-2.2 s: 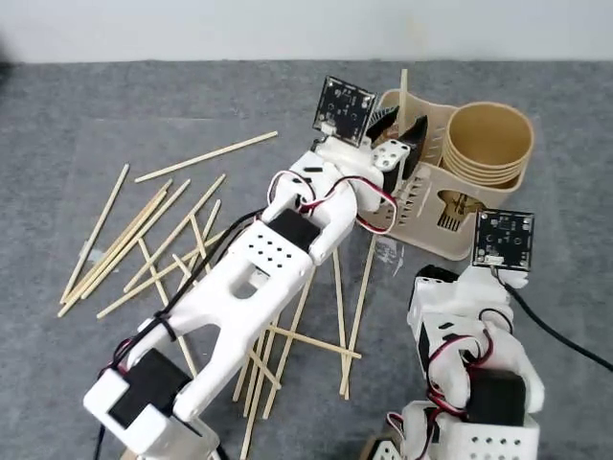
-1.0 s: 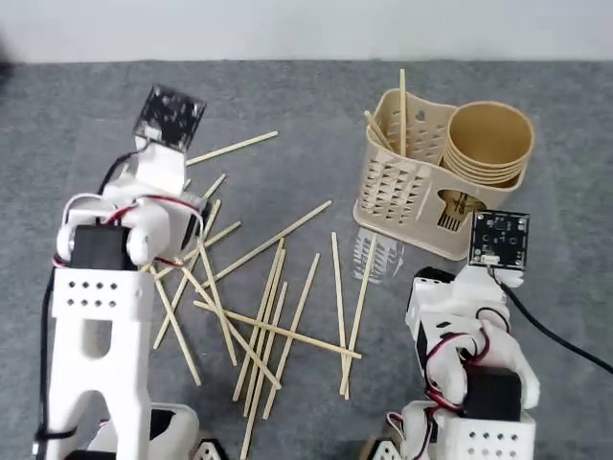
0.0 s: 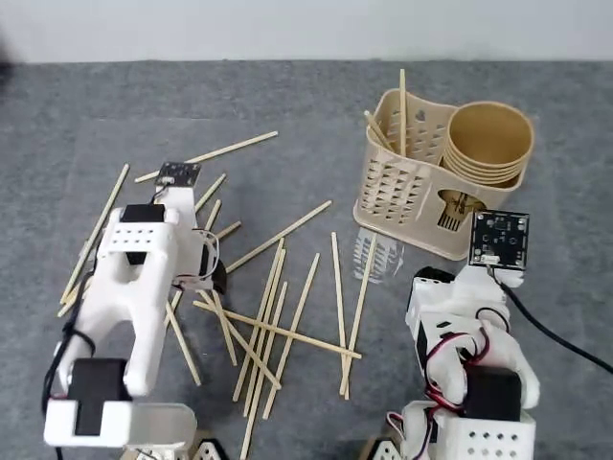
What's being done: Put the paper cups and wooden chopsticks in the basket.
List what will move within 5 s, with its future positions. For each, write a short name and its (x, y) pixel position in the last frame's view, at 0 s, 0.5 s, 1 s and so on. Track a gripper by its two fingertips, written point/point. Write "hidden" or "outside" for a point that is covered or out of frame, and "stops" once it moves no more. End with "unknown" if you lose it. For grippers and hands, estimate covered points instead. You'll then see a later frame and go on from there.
wooden chopstick: (213, 288) (213, 288) (198, 287) (187, 238) (166, 263) (164, 266) (165, 268) (167, 270) (163, 255) (153, 226) (154, 241)
wooden chopstick: (226, 321) (226, 321) (193, 314) (172, 305) (182, 307) (183, 309) (183, 309) (183, 309) (183, 309) (207, 295) (201, 309)
wooden chopstick: (264, 245) (264, 245) (236, 221) stops
wooden chopstick: (170, 310) (170, 310) (154, 316) stops
wooden chopstick: (340, 315) (340, 315) (340, 315) (340, 315) (340, 315) (340, 315) (340, 315) (340, 315) (329, 322) stops
wooden chopstick: (358, 314) (358, 314) (358, 314) (358, 314) (358, 314) (358, 314) (352, 315) (335, 316) (340, 322) stops
left gripper: (180, 289)/(223, 292) (186, 293)/(226, 295) (194, 287)/(204, 289) (180, 245)/(189, 247) (163, 239)/(171, 240) (160, 241)/(169, 242) (161, 243)/(169, 244) (163, 245)/(171, 246) (159, 228)/(168, 229) (147, 184)/(156, 184) (148, 201)/(158, 201)
right gripper: (421, 274)/(431, 271) (421, 274)/(431, 271) (421, 274)/(431, 271) (394, 275)/(403, 271) (372, 295)/(394, 290) (343, 301)/(375, 292) (333, 300)/(359, 292) (333, 296)/(344, 292) (321, 276)/(332, 272) (349, 217)/(372, 209) (320, 286)/(349, 274)

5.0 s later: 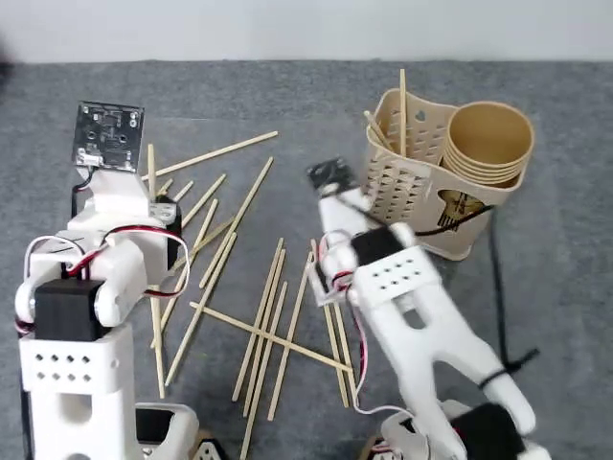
wooden chopstick: (154, 241) (156, 259) (156, 259) (156, 259) (155, 256) (154, 250) (152, 243) (173, 211) (240, 129) (322, 71) (398, 76)
wooden chopstick: (271, 336) (271, 336) (269, 341) (263, 353) (258, 363) stops
wooden chopstick: (329, 322) (329, 322) (329, 314) (347, 260) (374, 191) (381, 179) (388, 166) (392, 158) (392, 158) (392, 158) hidden
wooden chopstick: (340, 322) (340, 322) (335, 314) (354, 261) (380, 192) (384, 178) (388, 164) (390, 156) (390, 156) (390, 156) hidden
left gripper: (148, 201)/(158, 201) (151, 218)/(160, 218) (151, 218)/(160, 218) (151, 218)/(160, 218) (150, 215)/(159, 215) (148, 207)/(158, 207) (146, 200)/(156, 200) (167, 168)/(179, 167) (234, 87)/(250, 86) (316, 28)/(335, 29) (398, 26)/(415, 29)
right gripper: (320, 286)/(349, 274) (309, 306)/(340, 292) (320, 289)/(331, 284) (337, 229)/(350, 225) (371, 158)/(393, 154) (391, 135)/(423, 130) (411, 111)/(454, 106) (396, 154)/(430, 149) (353, 247)/(364, 245) (350, 260)/(360, 258) (347, 259)/(357, 257)

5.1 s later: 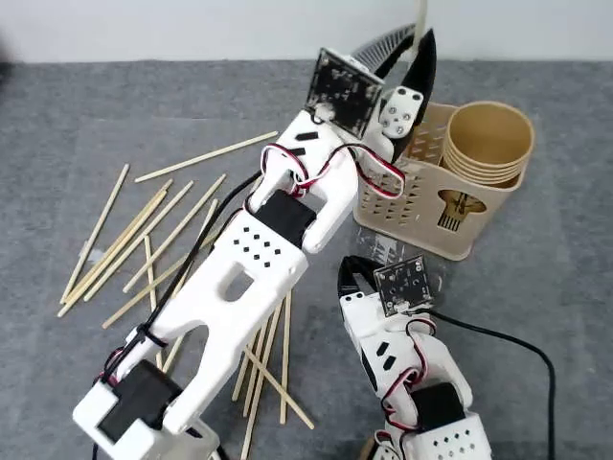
wooden chopstick: (413, 77) (393, 112) (393, 156) stops
wooden chopstick: (258, 363) (258, 363) (258, 363) (258, 363) (258, 363) (258, 363) (258, 363) (258, 365) (258, 368) (211, 399) (211, 399)
wooden chopstick: (287, 336) (287, 336) (287, 336) (287, 336) (287, 336) (287, 336) (287, 336) (284, 337) (277, 339) (303, 323) (315, 272)
wooden chopstick: (259, 319) (259, 319) (259, 319) (259, 319) (259, 319) (259, 319) (259, 319) (260, 319) (263, 317) (288, 299) (296, 251)
wooden chopstick: (264, 333) (264, 333) (264, 333) (264, 333) (264, 333) (264, 333) (264, 333) (265, 334) (268, 336) (295, 319) (310, 309)
wooden chopstick: (263, 371) (263, 371) (263, 371) (263, 371) (263, 371) (263, 371) (263, 371) (268, 372) (279, 376) (311, 358) (319, 307)
left gripper: (415, 26)/(431, 29) (359, 58)/(381, 63) (250, 79)/(275, 86) (183, 142)/(212, 145) (115, 205)/(150, 203) (90, 240)/(126, 235) (92, 257)/(127, 249) (93, 258)/(128, 251) (96, 263)/(131, 255) stops
right gripper: (347, 259)/(356, 257) (347, 263)/(356, 261) (347, 263)/(356, 261) (338, 269)/(349, 265) (330, 275)/(342, 269) (299, 286)/(318, 276) (253, 302)/(282, 285) (251, 307)/(281, 290) (259, 302)/(271, 295) (281, 279)/(293, 273) (292, 240)/(305, 234)

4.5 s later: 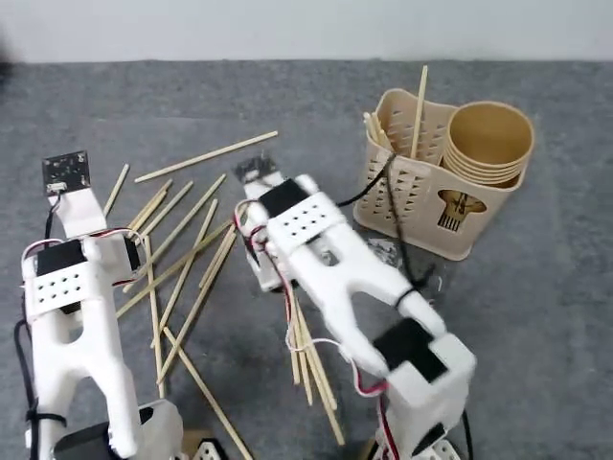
wooden chopstick: (303, 323) (315, 272) (292, 201) (304, 124) (369, 38) (423, 48) (426, 88) (428, 129) (428, 137) stops
wooden chopstick: (288, 299) (296, 251) (288, 212) (306, 151) (363, 57) (419, 81) (413, 105) (408, 129) (407, 134) stops
wooden chopstick: (295, 319) (310, 309) (288, 297) (273, 292) (269, 298) (269, 298) (269, 298) (269, 298) (269, 298) (269, 298) (271, 303)
wooden chopstick: (311, 358) (319, 307) (307, 329) (300, 342) stops
left gripper: (96, 263)/(131, 255) (96, 263)/(131, 255) (96, 263)/(131, 255) (96, 263)/(132, 255) (97, 264)/(132, 256) (96, 263)/(131, 255) (111, 255)/(148, 251) (126, 247)/(164, 248) (169, 245)/(204, 255) (203, 243)/(233, 261) (214, 243)/(234, 258)
right gripper: (281, 279)/(293, 273) (292, 240)/(305, 234) (279, 184)/(291, 179) (295, 108)/(309, 104) (356, 0)/(374, 0) (429, 0)/(448, 0) (422, 50)/(451, 47) (415, 100)/(453, 93) (400, 195)/(439, 187) (388, 269)/(426, 262) (389, 285)/(427, 278)

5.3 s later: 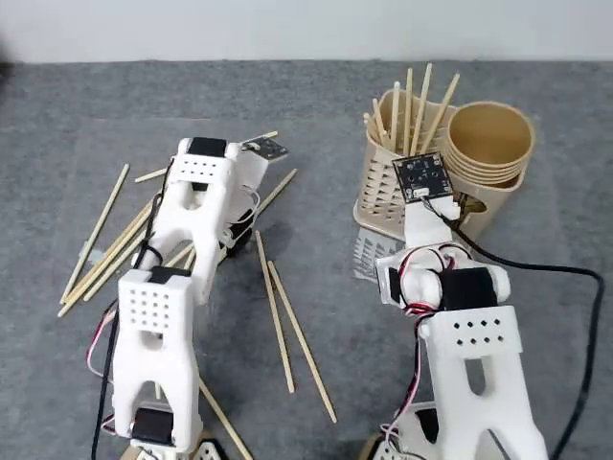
wooden chopstick: (245, 224) (242, 205) (257, 156) (268, 117) hidden (398, 72) (425, 122) (440, 142) stops
wooden chopstick: (178, 272) (176, 264) (216, 203) (247, 155) hidden (390, 86) hidden (397, 146) stops
left gripper: (223, 245)/(232, 255) (221, 230)/(229, 239) (254, 150)/(266, 152) (296, 68)/(313, 66) (368, 0)/(387, 0) (395, 16)/(415, 19) (404, 93)/(431, 102) (325, 97)/(363, 109) (165, 148)/(204, 160) (120, 204)/(157, 224) (123, 219)/(159, 241)
right gripper: (396, 284)/(434, 278) (396, 284)/(434, 278) (426, 279)/(464, 278) (450, 276)/(488, 279) (450, 276)/(488, 279) (450, 276)/(489, 279) (451, 276)/(489, 279) (450, 276)/(489, 279) (439, 277)/(477, 277) stops

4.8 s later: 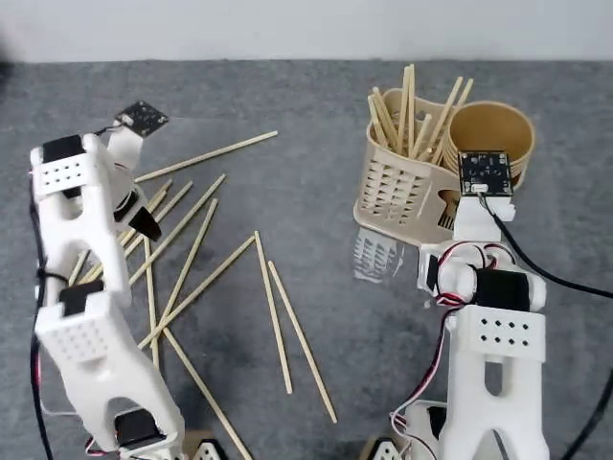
wooden chopstick: (152, 316) (152, 316) (147, 318) (149, 331) (149, 341) hidden hidden (149, 341) stops
wooden chopstick: (119, 241) (119, 241) (127, 239) (144, 229) (163, 218) (186, 203) (235, 149) (319, 85) (388, 68) (401, 113) (399, 137)
wooden chopstick: (113, 253) (113, 253) (103, 252) (119, 245) (132, 240) hidden (218, 286) (246, 279) (264, 274) stops
wooden chopstick: (138, 241) (136, 241) (124, 246) (130, 260) (135, 271) (135, 271) hidden (135, 271) stops
wooden chopstick: (174, 233) (174, 233) (174, 233) (184, 239) (192, 244) (192, 244) (192, 244) hidden (192, 244) stops
left gripper: (121, 218)/(157, 240) (126, 219)/(162, 242) (137, 225)/(147, 236) (147, 221)/(155, 231) (159, 214)/(166, 224) (184, 198)/(193, 206) (233, 143)/(244, 147) (318, 58)/(333, 60) (390, 28)/(405, 31) (404, 64)/(430, 76) (285, 111)/(317, 121)
right gripper: (436, 277)/(474, 277) (436, 277)/(474, 277) (436, 277)/(474, 277) (436, 277)/(474, 277) (436, 277)/(474, 277) (436, 277)/(474, 277) (436, 277)/(474, 277) (439, 277)/(478, 278) (442, 276)/(480, 277) (442, 276)/(480, 277) (420, 278)/(459, 276)

